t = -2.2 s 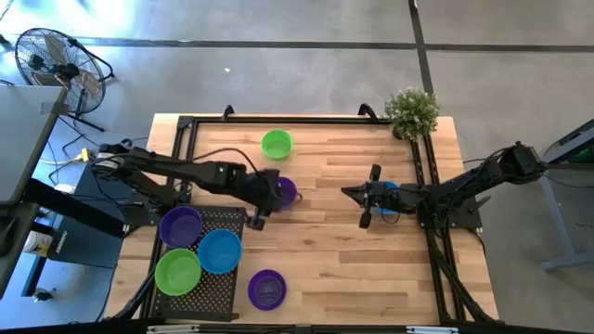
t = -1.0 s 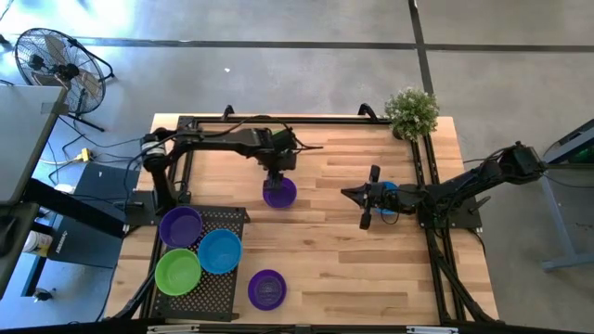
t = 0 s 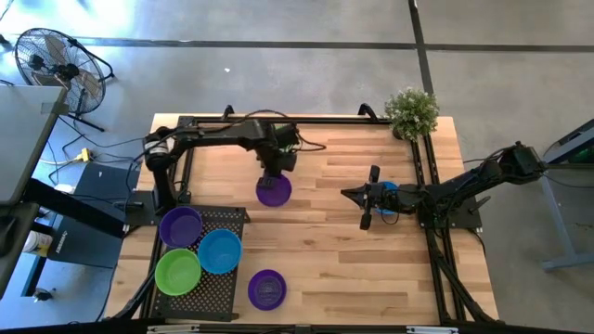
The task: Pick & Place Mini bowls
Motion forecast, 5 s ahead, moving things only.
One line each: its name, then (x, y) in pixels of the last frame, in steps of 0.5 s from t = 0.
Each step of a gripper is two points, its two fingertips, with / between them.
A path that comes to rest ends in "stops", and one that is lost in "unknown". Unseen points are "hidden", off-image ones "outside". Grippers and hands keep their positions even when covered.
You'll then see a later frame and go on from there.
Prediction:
small purple bowl: (274, 190) (250, 193) (225, 195) (204, 200) (187, 210) (177, 217) (181, 221) (184, 224) stops
robot's left gripper: (280, 178)/(280, 178) (271, 170)/(271, 170) (236, 174)/(236, 174) (209, 185)/(209, 185) (188, 195)/(188, 195) (185, 202)/(185, 202) (186, 205)/(186, 206) (186, 204)/(185, 209) (190, 203)/(189, 209) (246, 190)/(246, 191) (273, 175)/(273, 175)

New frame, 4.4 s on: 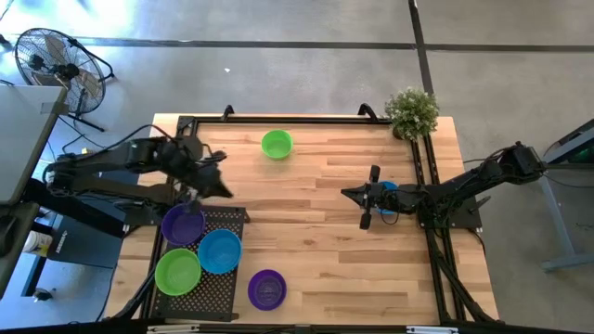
robot's left gripper: (232, 196)/(232, 197) (274, 177)/(274, 177) (272, 173)/(272, 173) (273, 172)/(273, 172) (273, 173)/(273, 173) (273, 173)/(273, 174) (277, 169)/(277, 169) (287, 158)/(287, 159) (287, 145)/(289, 154) (283, 150)/(285, 158) (283, 158)/(283, 159)
robot's right gripper: (341, 191)/(341, 191) (341, 192)/(341, 191) (343, 183)/(343, 183) (345, 176)/(345, 176) (371, 200)/(374, 195) (372, 208)/(377, 200) (355, 202)/(359, 194) (346, 196)/(350, 188) (345, 196)/(348, 188) (343, 197)/(346, 189) (340, 197)/(343, 188)

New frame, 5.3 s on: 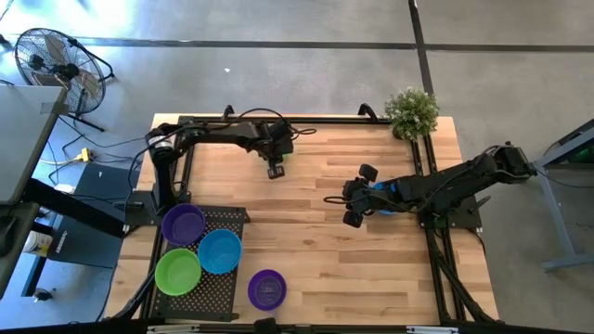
small green bowl: (276, 145) (270, 145) (238, 174) (214, 212) (190, 250) (180, 265) stops
robot's left gripper: (281, 160)/(281, 160) (274, 163)/(274, 163) (238, 194)/(238, 194) (197, 250)/(197, 250) (172, 289)/(172, 289) (176, 290)/(176, 291) (174, 289)/(174, 289) (174, 286)/(171, 294) (177, 279)/(173, 288) stops

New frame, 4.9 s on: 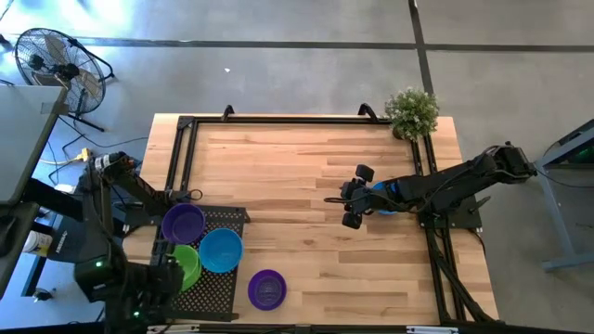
robot's left gripper: (181, 275)/(177, 291) (178, 284)/(177, 286) (177, 282)/(172, 299) (175, 279)/(174, 282) (175, 278)/(175, 280) (176, 276)/(173, 287) (180, 267)/(180, 268) (173, 269)/(173, 269) (170, 273)/(170, 273) (184, 270)/(184, 270) (226, 250)/(226, 250)

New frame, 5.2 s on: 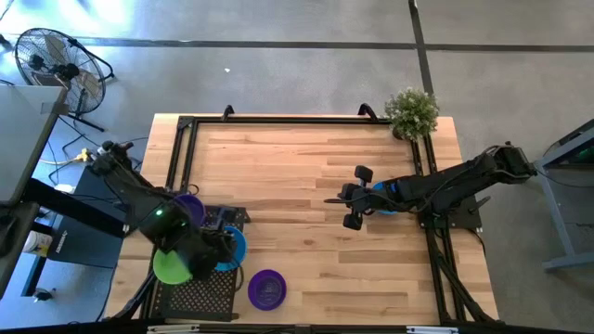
small purple bowl: (266, 289) (266, 289) (266, 289) (266, 289) (266, 289) (266, 289) (266, 289) (266, 289) (266, 289) (267, 285) (274, 271)
robot's left gripper: (237, 246)/(237, 246) (224, 240)/(224, 240) (221, 232)/(221, 232) (221, 230)/(221, 230) (249, 253)/(249, 253) (258, 243)/(258, 243) (241, 235)/(241, 235) (235, 228)/(235, 228) stops
robot's right gripper: (338, 196)/(338, 196) (337, 196)/(337, 196) (337, 196)/(337, 196) (337, 196)/(337, 196) (335, 196)/(335, 196) (329, 201)/(329, 201) (309, 241)/(309, 239) (297, 294)/(291, 285) (290, 296)/(283, 289) (288, 293)/(283, 288) (290, 287)/(290, 286)

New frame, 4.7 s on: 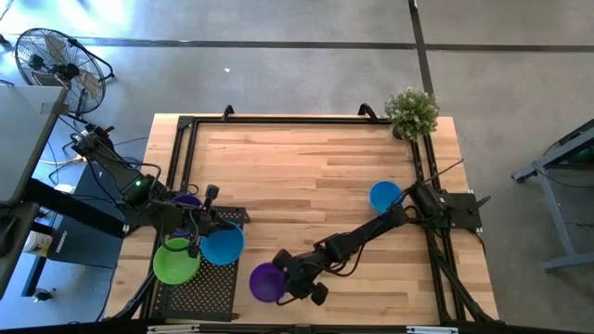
small purple bowl: (268, 282) (277, 264) (286, 246) (295, 227) (288, 224) (283, 222) (280, 222) (259, 192) (228, 203) (208, 210) (200, 210)
robot's left gripper: (235, 228)/(235, 228) (235, 227)/(235, 227) (237, 227)/(237, 227) (256, 224)/(256, 224) (267, 226)/(263, 236) (272, 223)/(268, 232) (268, 230)/(267, 230) (256, 209)/(256, 209) (221, 220)/(220, 220) (202, 240)/(202, 240) (193, 229)/(193, 229)
robot's right gripper: (287, 292)/(285, 289) (296, 273)/(296, 273) (297, 253)/(297, 253) (304, 246)/(304, 246) (296, 239)/(296, 239) (294, 242)/(294, 241) (292, 241)/(292, 241) (313, 241)/(310, 233) (321, 233)/(321, 232) (333, 228)/(333, 228) (335, 227)/(335, 227)

